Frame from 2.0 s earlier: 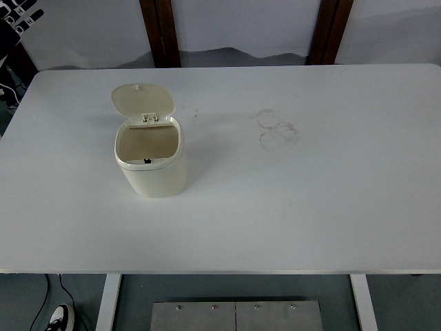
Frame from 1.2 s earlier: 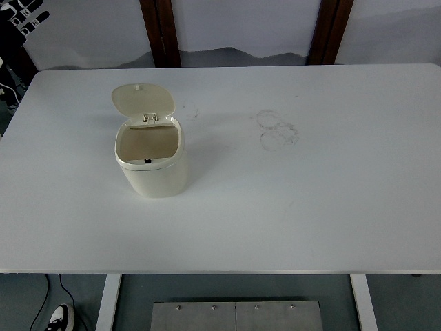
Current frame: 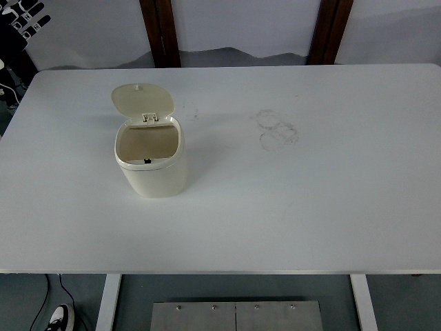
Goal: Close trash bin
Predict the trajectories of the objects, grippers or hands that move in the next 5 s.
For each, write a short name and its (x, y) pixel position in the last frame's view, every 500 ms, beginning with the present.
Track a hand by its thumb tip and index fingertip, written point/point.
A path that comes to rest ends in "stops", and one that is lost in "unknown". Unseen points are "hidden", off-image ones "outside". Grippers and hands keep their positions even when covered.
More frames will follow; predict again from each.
cream trash bin lid: (143, 101) (143, 101) (143, 101) (143, 101) (143, 101) (143, 101) (143, 101) (143, 101) (143, 103) (143, 113) (145, 127)
black and white robot hand: (37, 0)/(24, 0) (38, 0)/(25, 0) (54, 0)/(43, 0) (103, 18)/(97, 8) (133, 44)/(126, 23) (154, 56)/(147, 26) (158, 85)/(154, 56) (162, 84)/(155, 55) (173, 90)/(167, 58) (168, 112)/(167, 79) (175, 131)/(176, 100)

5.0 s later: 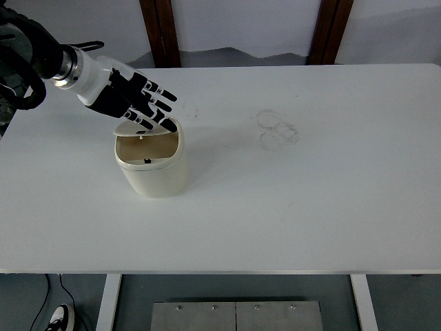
cream trash bin lid: (145, 126) (147, 134) (147, 137) (148, 139) (149, 140) stops
black and white robot hand: (176, 130)/(176, 99) (169, 144)/(170, 114) (165, 148)/(165, 119) (164, 152)/(165, 123) (165, 154)/(164, 126) (163, 155)/(163, 127) (162, 155)/(161, 128) (162, 145)/(162, 117) (163, 113)/(162, 84) outside outside

